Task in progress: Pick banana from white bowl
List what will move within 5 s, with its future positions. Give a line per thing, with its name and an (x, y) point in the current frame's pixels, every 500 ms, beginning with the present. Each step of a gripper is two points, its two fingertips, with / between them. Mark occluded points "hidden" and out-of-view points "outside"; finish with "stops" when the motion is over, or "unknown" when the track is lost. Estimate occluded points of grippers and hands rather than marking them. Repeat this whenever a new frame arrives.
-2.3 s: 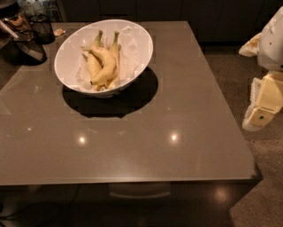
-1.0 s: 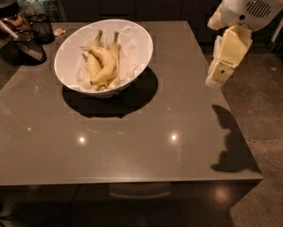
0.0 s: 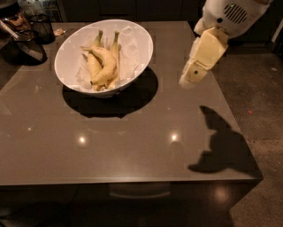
robot gripper: (184, 86)/(195, 31) (170, 92)/(187, 39) (171, 91)/(189, 38) (144, 73)/(165, 24) (114, 49)/(140, 10) (101, 48)/(135, 15) (95, 48)/(131, 21) (94, 50)/(126, 28) (92, 53)/(122, 35) (88, 57)/(118, 41) (86, 60)/(116, 46)

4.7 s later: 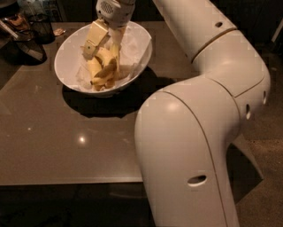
curved yellow banana: (105, 66) (105, 66) (105, 66) (104, 65) (104, 67) (105, 69) (108, 68) (106, 62) (105, 55) (100, 53) (96, 47)
robot gripper: (87, 59)/(117, 43) (86, 61)/(115, 47) (85, 63)/(114, 50) (87, 65)/(113, 53) (94, 64)/(112, 56) (100, 63)/(111, 57) (102, 62)/(113, 56) (102, 55)/(112, 50) (101, 48)/(111, 43) (96, 42)/(107, 37) (93, 37)/(104, 30)

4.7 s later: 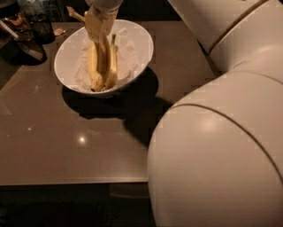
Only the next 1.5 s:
curved yellow banana: (98, 52) (95, 45) (94, 41) (95, 40)
robot gripper: (95, 41)/(106, 36) (92, 35)/(103, 27) (92, 31)/(102, 22) (92, 29)/(102, 19)

